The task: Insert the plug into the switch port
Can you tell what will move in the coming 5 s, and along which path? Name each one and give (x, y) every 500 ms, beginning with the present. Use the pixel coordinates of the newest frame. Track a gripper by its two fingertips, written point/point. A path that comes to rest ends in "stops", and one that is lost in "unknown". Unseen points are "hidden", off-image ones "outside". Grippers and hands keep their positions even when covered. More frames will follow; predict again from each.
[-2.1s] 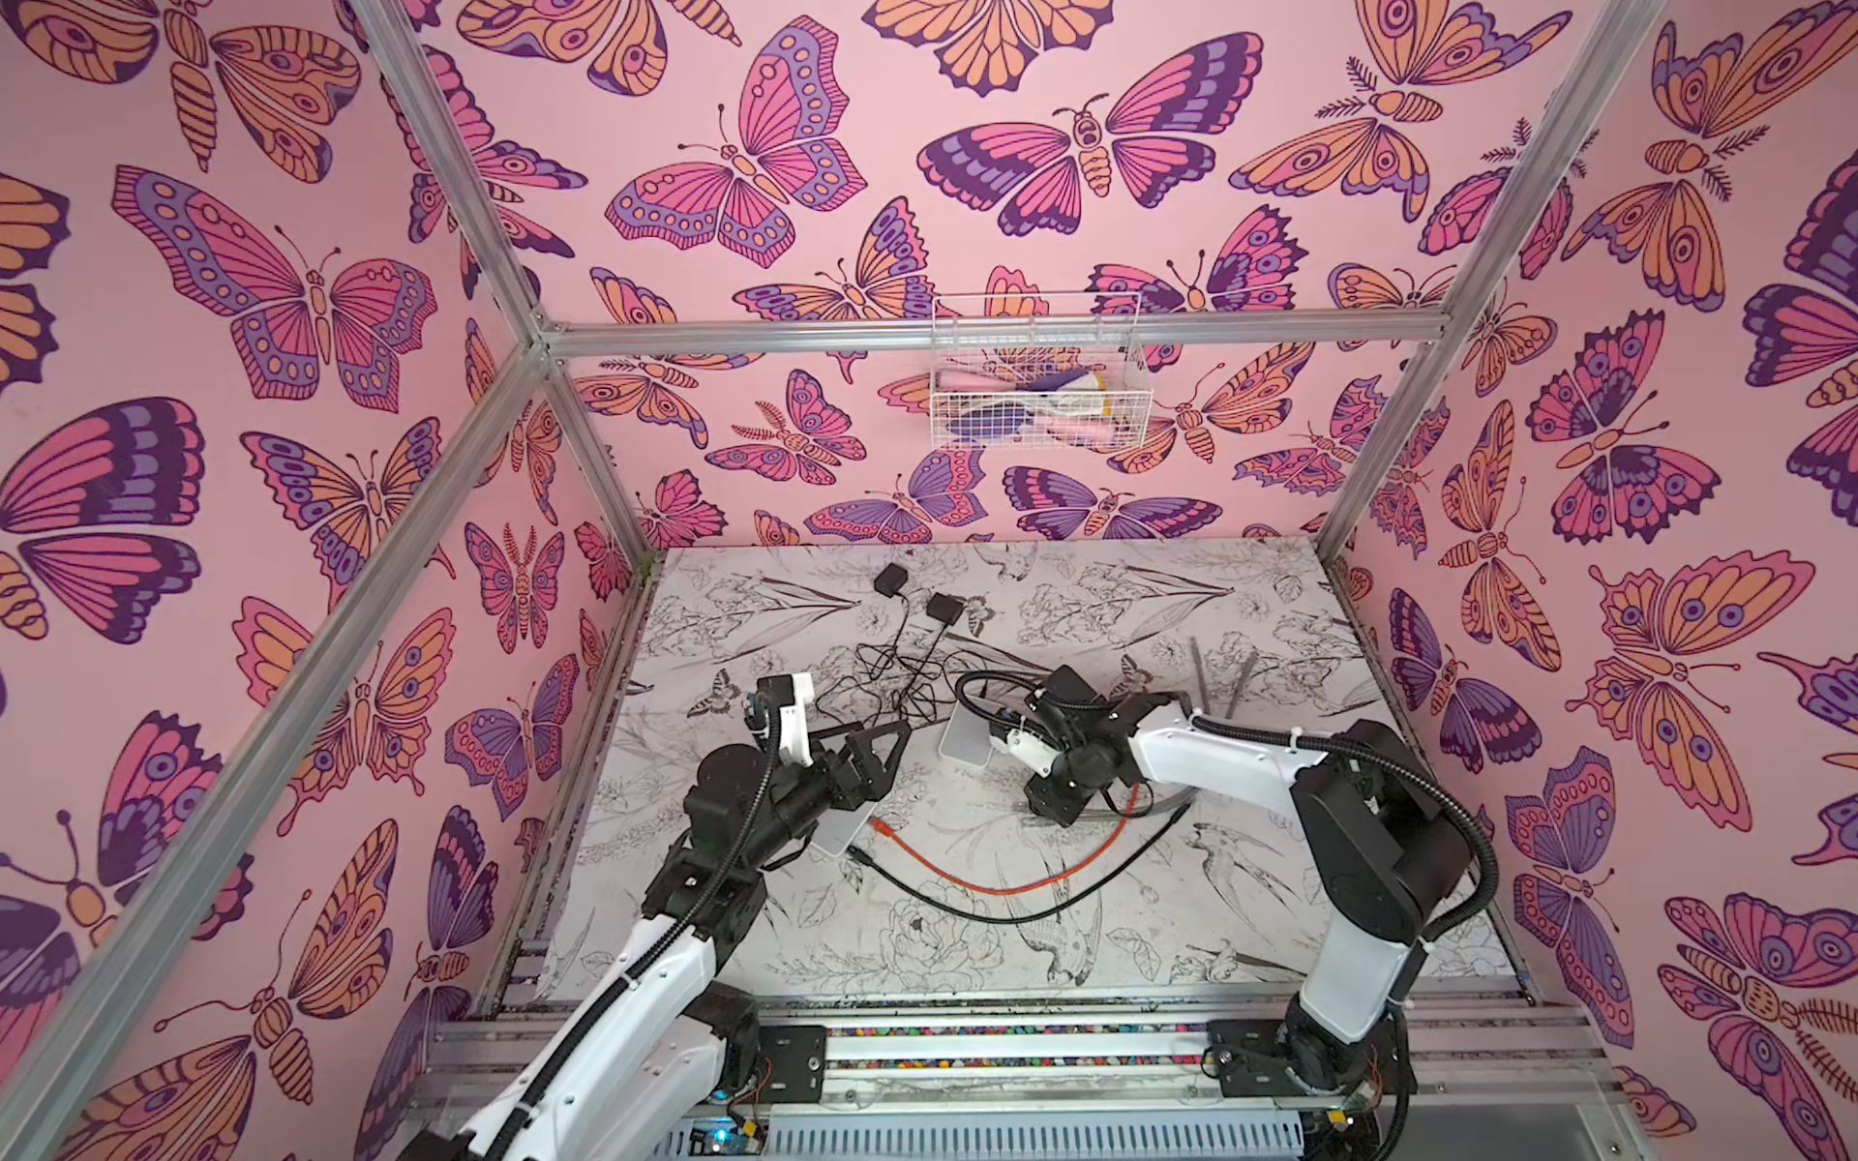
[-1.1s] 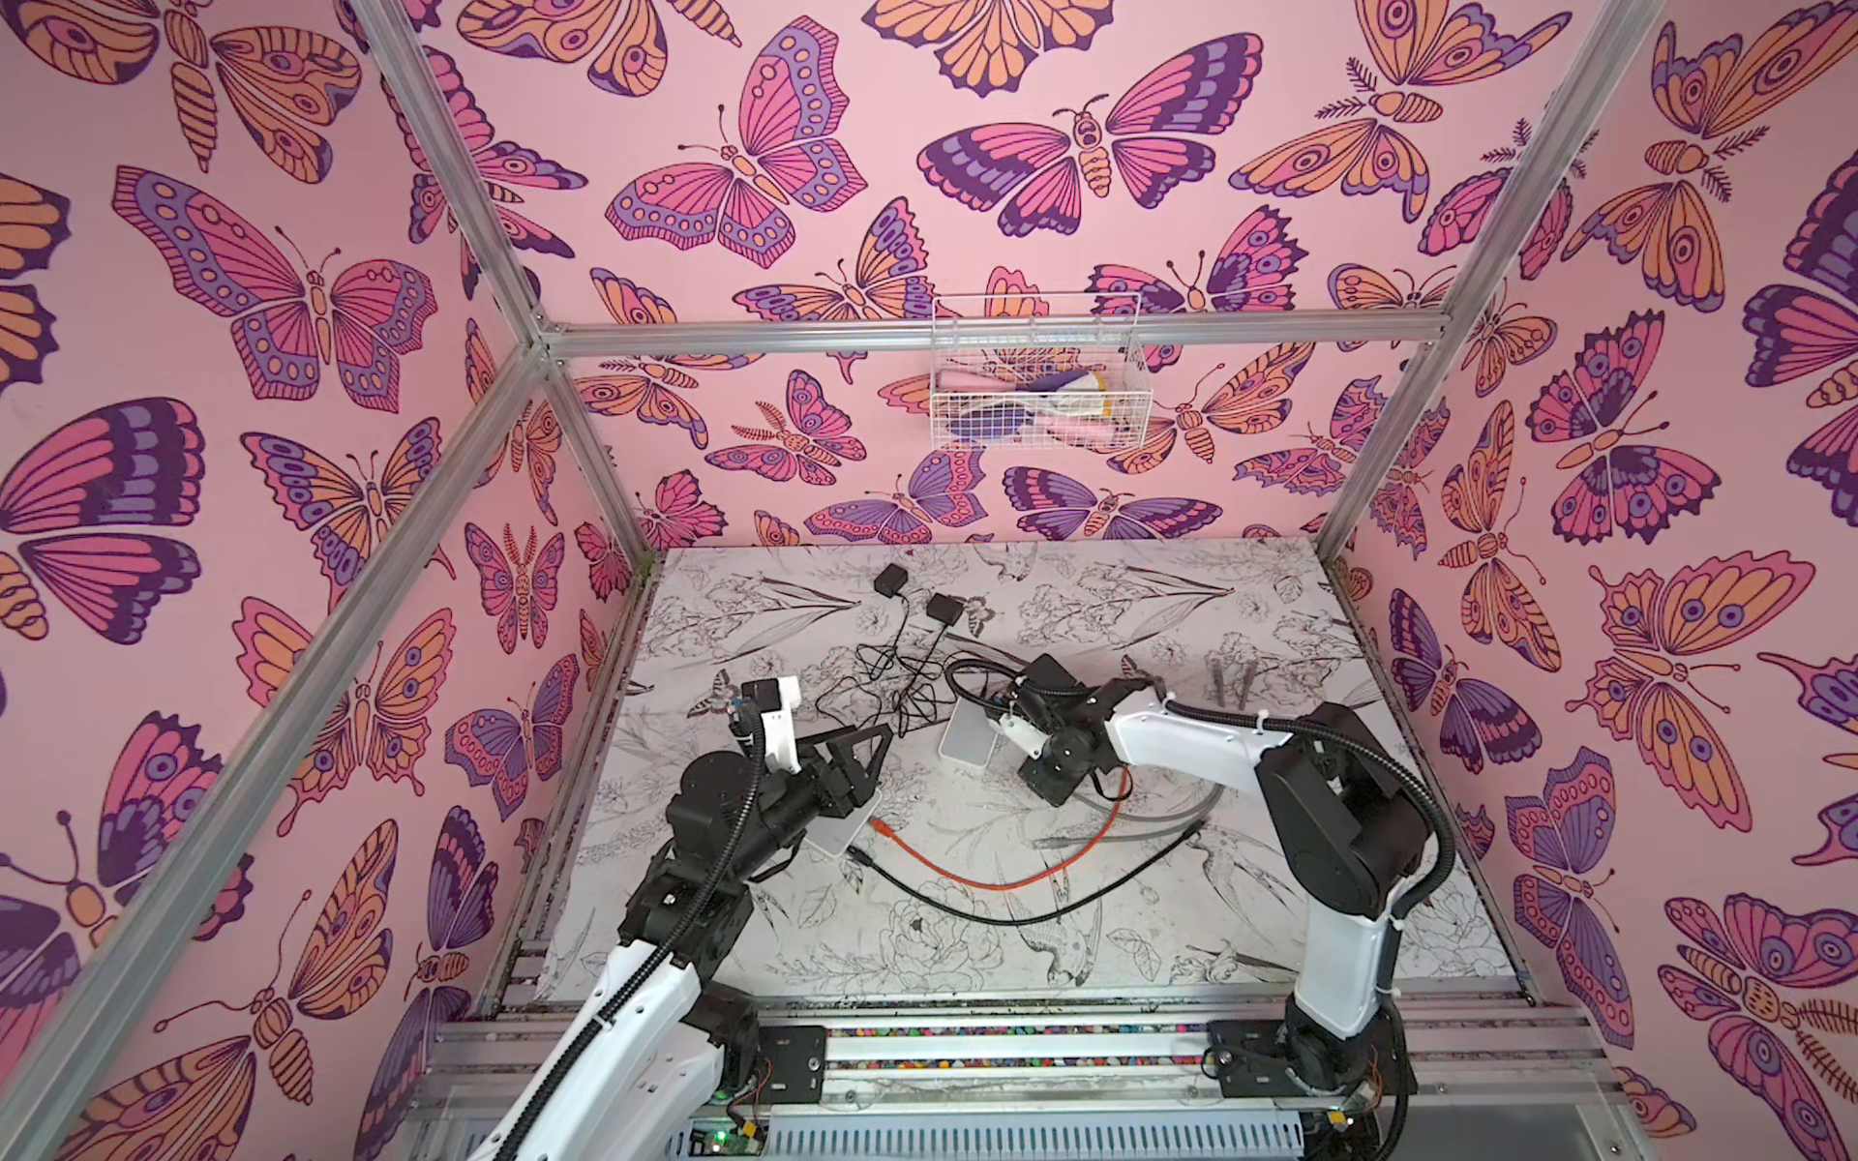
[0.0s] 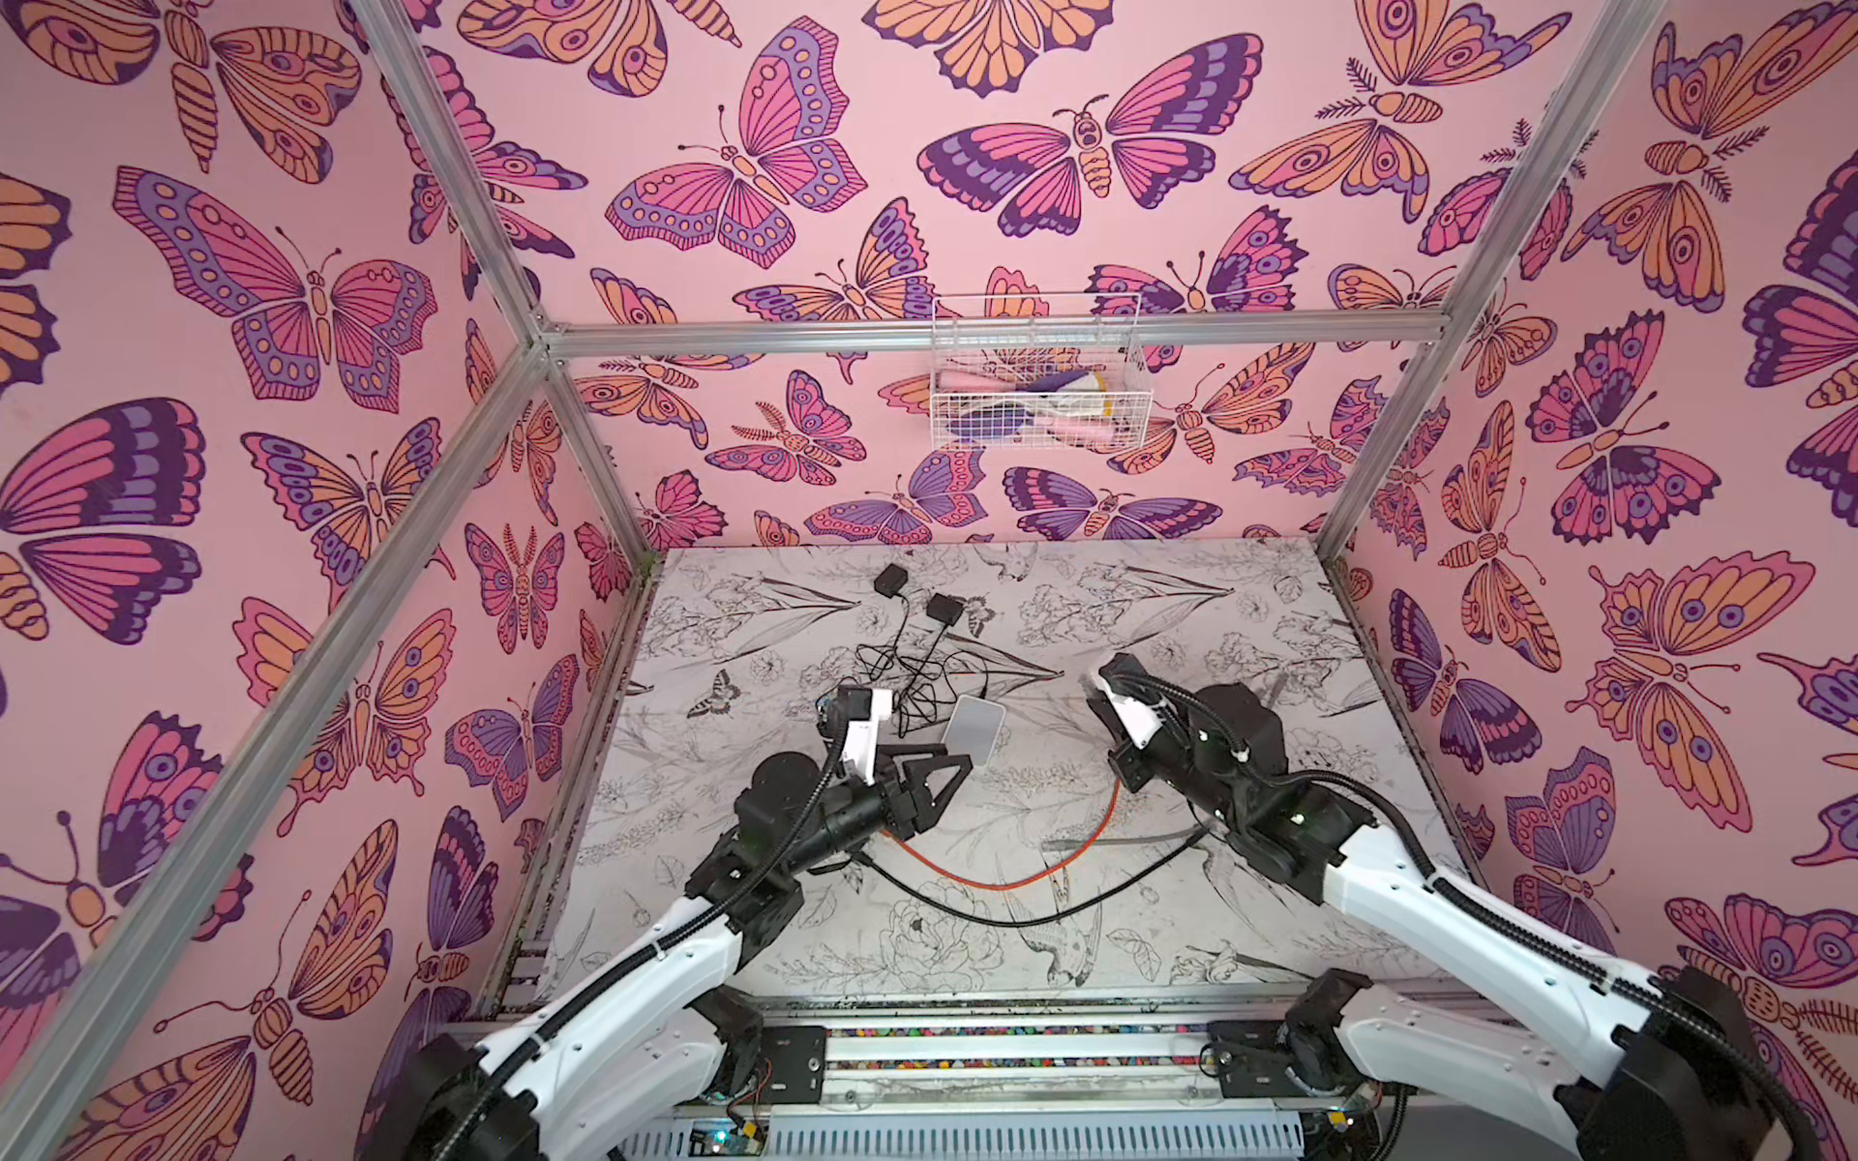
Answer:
robot's left gripper: (944, 749)/(969, 760) (1018, 742)/(1038, 757) (1049, 744)/(1064, 758) (1054, 749)/(1068, 762) (1052, 751)/(1067, 767) (1051, 761)/(1062, 772) (1050, 767)/(1056, 773) (1039, 768)/(1052, 788) (1040, 770)/(1043, 775) stops
robot's right gripper: (1091, 701)/(1097, 696) (1070, 742)/(1074, 736) (1059, 778)/(1063, 772) (1056, 789)/(1060, 783) (1055, 792)/(1058, 786) (1051, 785)/(1053, 778) (1049, 789)/(1051, 782) (1045, 795)/(1047, 788) (1044, 797)/(1046, 790) (1055, 791)/(1059, 767) (1051, 807)/(1051, 788)

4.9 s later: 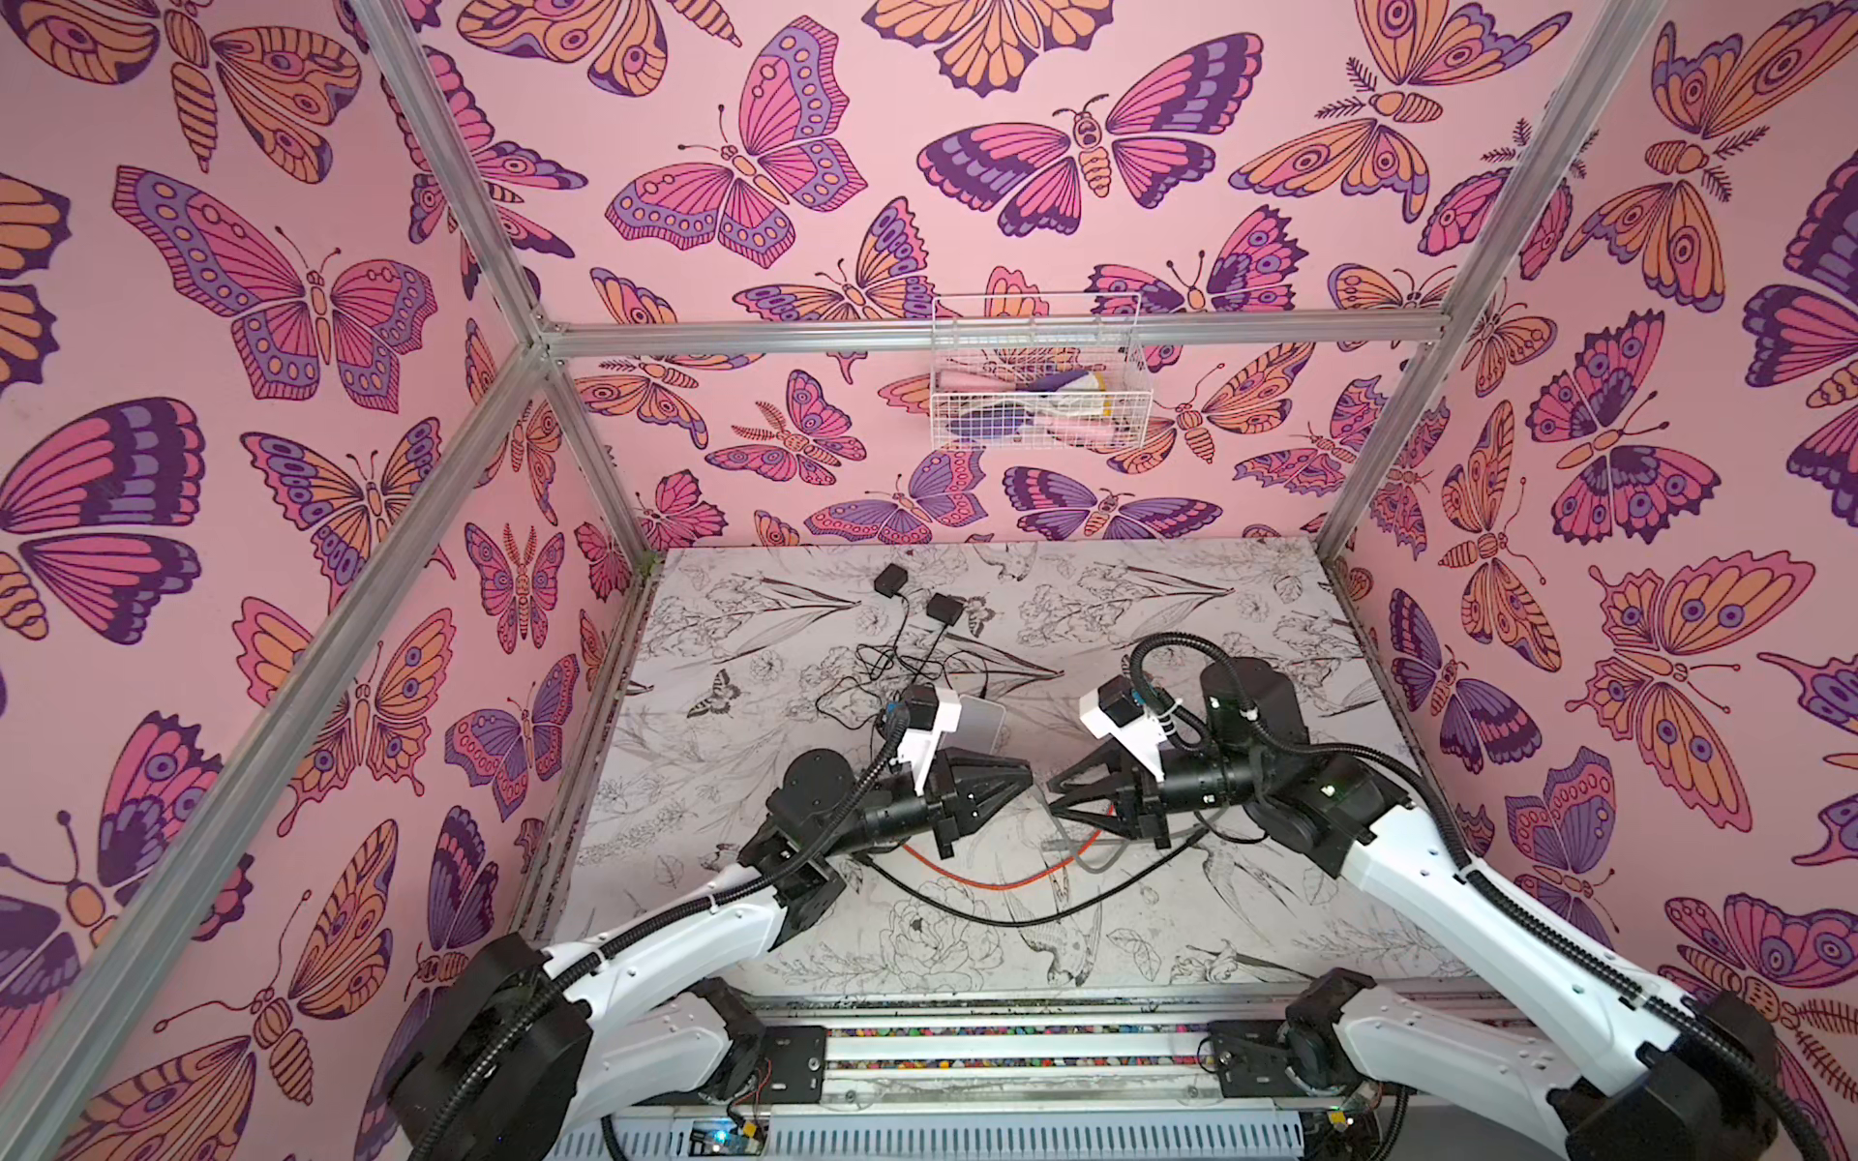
grey ethernet cable: (1208, 798) (1208, 798) (1208, 798) (1214, 794) (1230, 784) stops
robot's left gripper: (1027, 769)/(1030, 775) (1028, 768)/(1030, 773) (1024, 762)/(1029, 774) (930, 705)/(970, 716) (934, 705)/(969, 706) (944, 712)/(975, 713) stops
robot's right gripper: (1052, 807)/(1052, 787) (1045, 807)/(1045, 797) (1043, 801)/(1043, 799) (1075, 711)/(1076, 709) (1094, 710)/(1094, 708) (1074, 730)/(1075, 728) (1048, 754)/(1049, 752) (1039, 745)/(1040, 743) stops

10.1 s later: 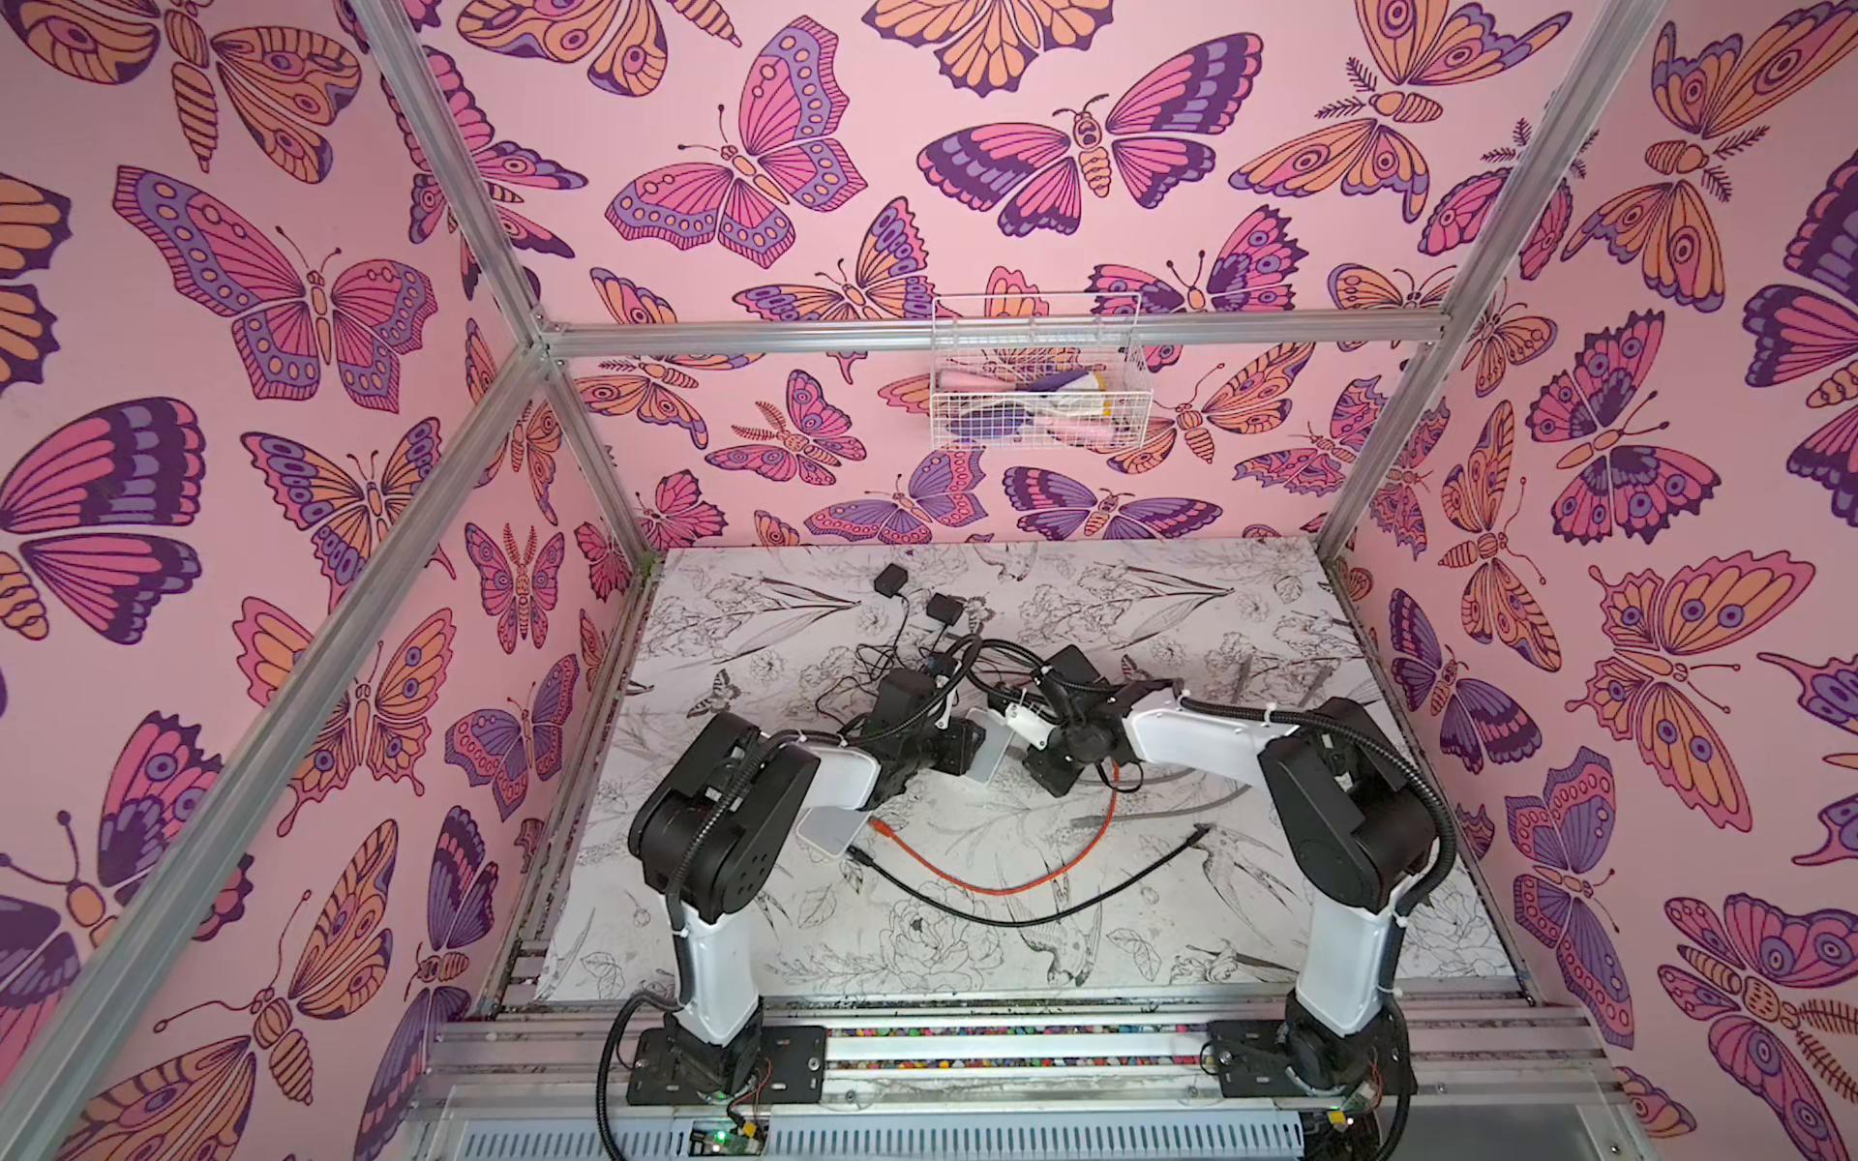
grey ethernet cable: (1170, 752) (1170, 752) (1170, 752) (1170, 752) (1170, 752) (1167, 735) (1164, 714) (1167, 708) (1158, 698) (1148, 687) (1137, 676)
robot's left gripper: (967, 736)/(990, 742) (966, 734)/(989, 738) (968, 744)/(990, 746) (962, 737)/(986, 739) (963, 744)/(987, 748) (955, 743)/(980, 748) (951, 744)/(976, 749) (948, 748)/(973, 753) (944, 753)/(970, 758) (940, 751)/(965, 756) (930, 742)/(954, 746)
robot's right gripper: (1029, 765)/(1031, 763) (1038, 745)/(1039, 744) (1031, 695)/(1039, 687) (1142, 708)/(1163, 702) (1168, 796)/(1193, 797) (1157, 776)/(1181, 778) (1142, 720)/(1165, 723) (1141, 716)/(1194, 739) (1131, 689)/(1164, 728) (1134, 689)/(1149, 712) (1133, 699)/(1134, 701)

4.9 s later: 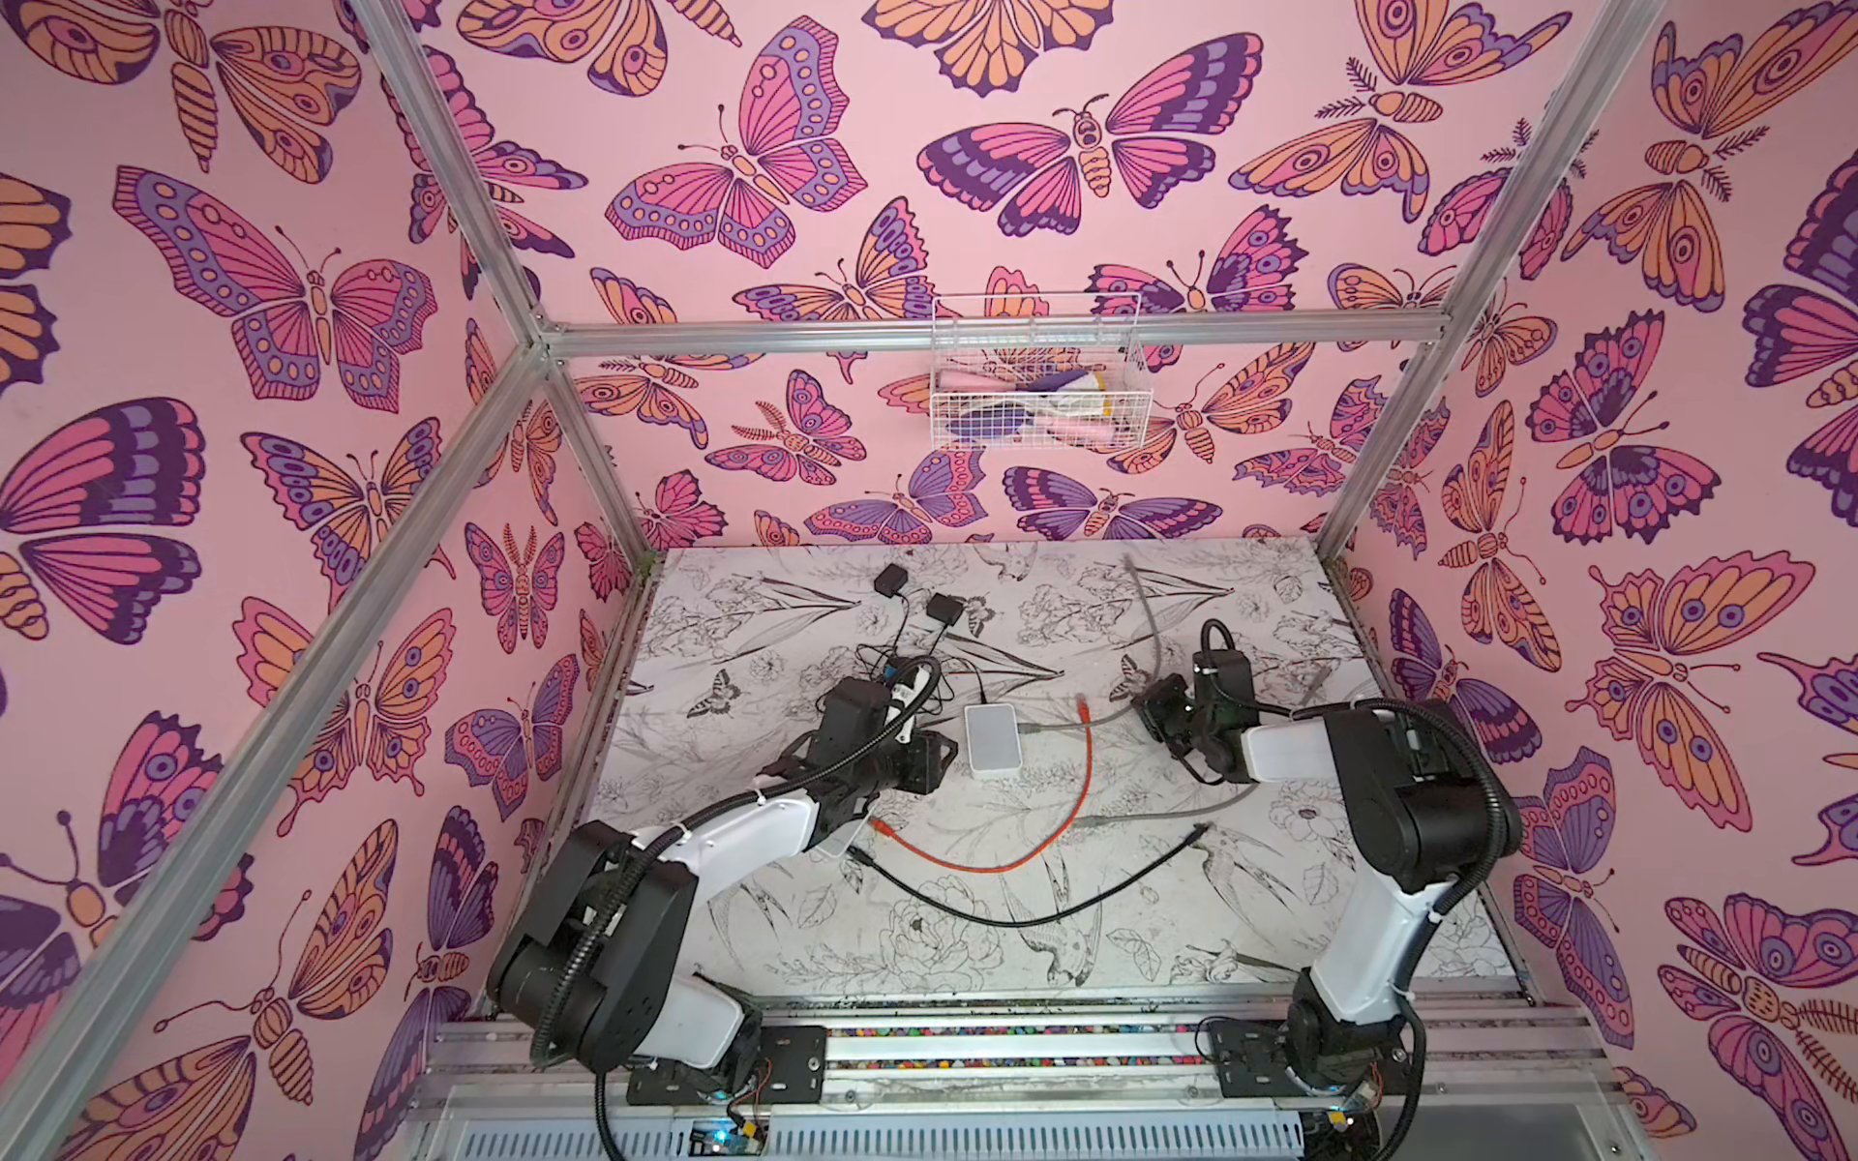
grey ethernet cable: (1141, 679) (1126, 662) (1124, 659) (1124, 659) (1115, 651) stops
robot's left gripper: (932, 744)/(956, 749) (929, 744)/(954, 748) (1006, 788)/(1032, 802) (1034, 838)/(1060, 854) (1048, 845)/(1072, 860) (1043, 864)/(1065, 880) (1022, 848)/(1055, 877) (1114, 818)/(1139, 854) (1119, 821)/(1141, 854) (1129, 830)/(1131, 833) (1125, 787)/(1126, 790)
robot's right gripper: (1135, 702)/(1136, 704) (1115, 646)/(1116, 648) (1108, 677)/(1124, 699) (1094, 671)/(1108, 694) (1080, 672)/(1083, 677) (1064, 644)/(1077, 662) (1136, 659)/(1181, 679) (1180, 696)/(1231, 711) (1180, 706)/(1230, 718) (1211, 710)/(1264, 720) (1281, 694)/(1347, 700)

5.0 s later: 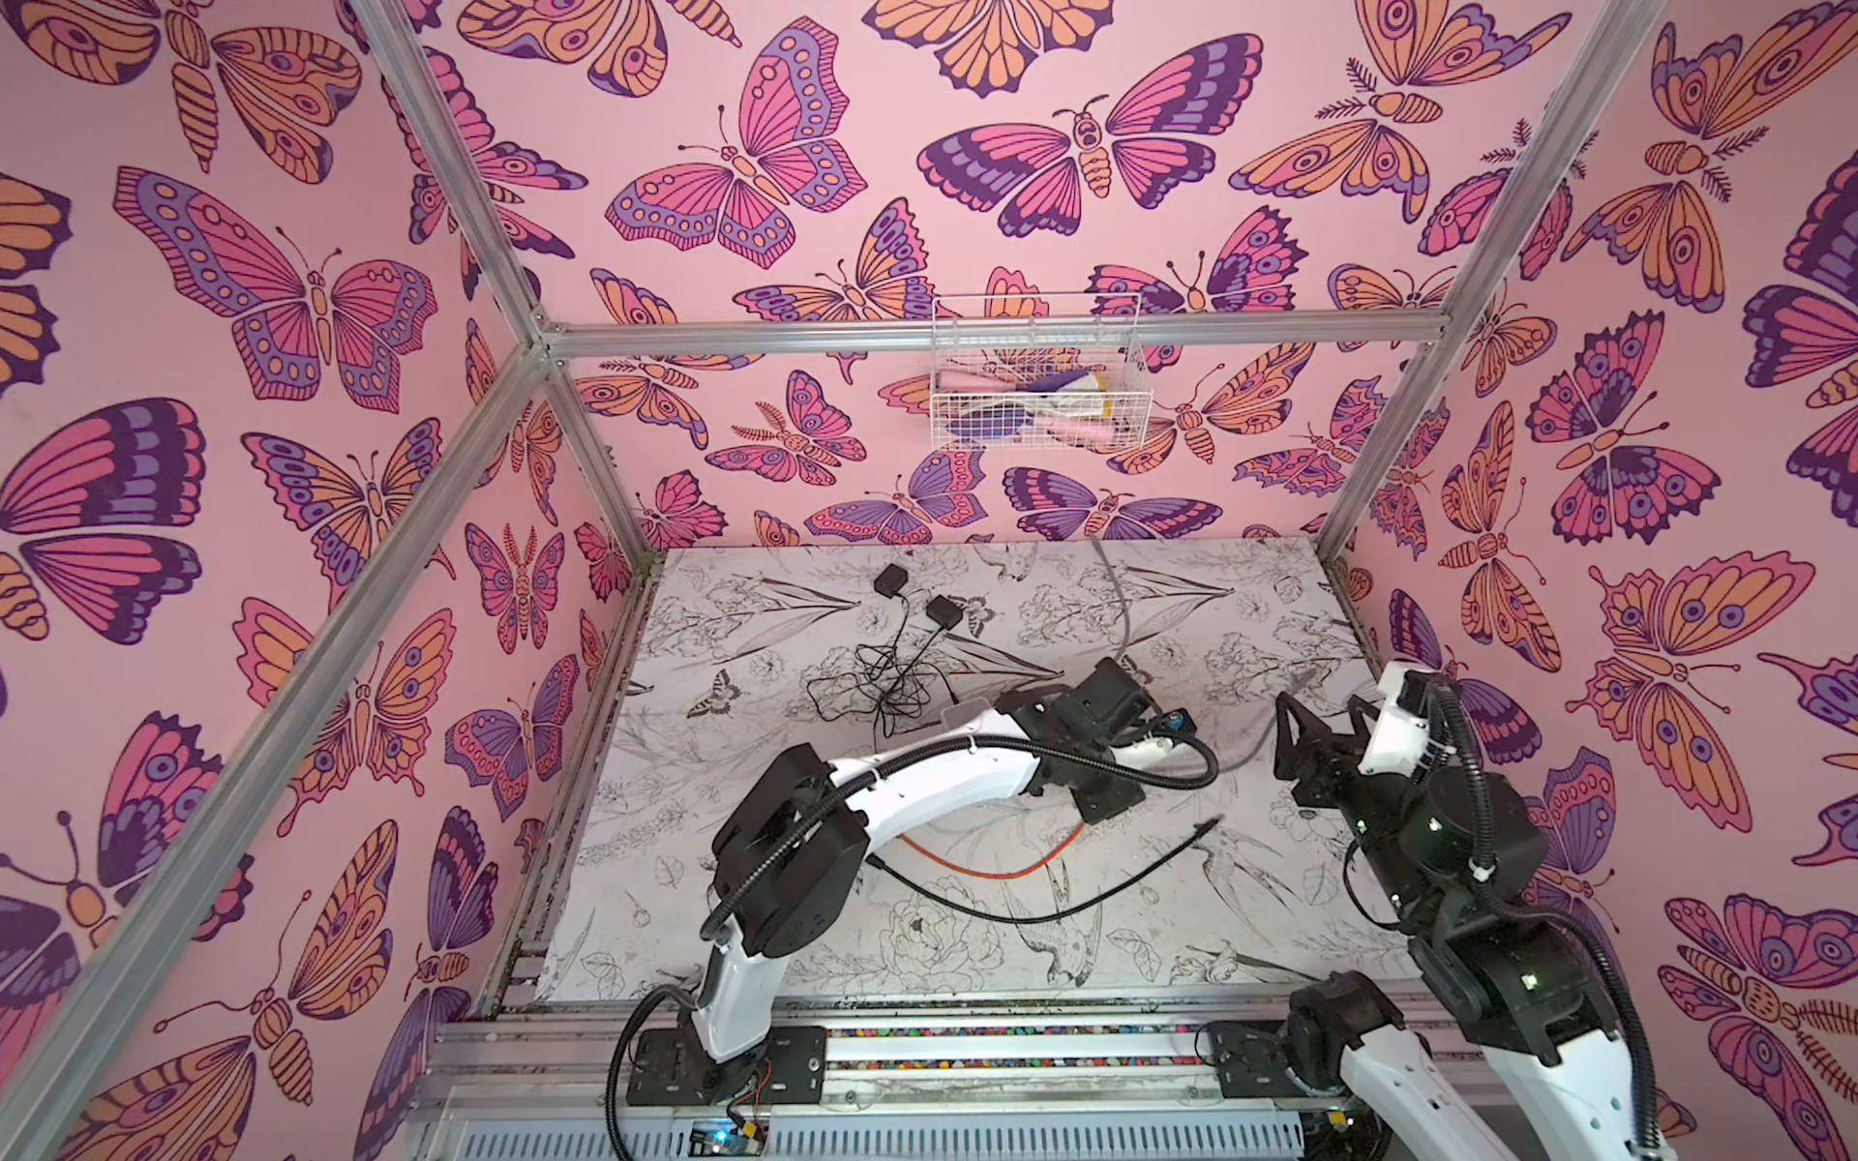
grey ethernet cable: (1228, 760) (1192, 744) (1175, 754) (1173, 753) (1173, 752) (1173, 752) (1172, 752) (1168, 755) (1164, 759) stops
robot's left gripper: (1125, 787)/(1126, 789) (1079, 757)/(1080, 759) (974, 709)/(1010, 739) (892, 754)/(937, 758) (884, 760)/(929, 762) (884, 759)/(929, 758) (883, 762)/(927, 760) (898, 744)/(939, 740) (907, 735)/(946, 730) (895, 731)/(935, 725) (893, 734)/(929, 729)
robot's right gripper: (1281, 694)/(1347, 700) (1256, 704)/(1321, 705) (1174, 727)/(1226, 713) (1063, 767)/(1096, 720) (1051, 761)/(1067, 715) (1053, 778)/(1058, 750) (1056, 768)/(1056, 765) (1056, 747)/(1057, 745) (1046, 742)/(1047, 740) (1005, 766)/(1005, 764) (1012, 752)/(1013, 749)

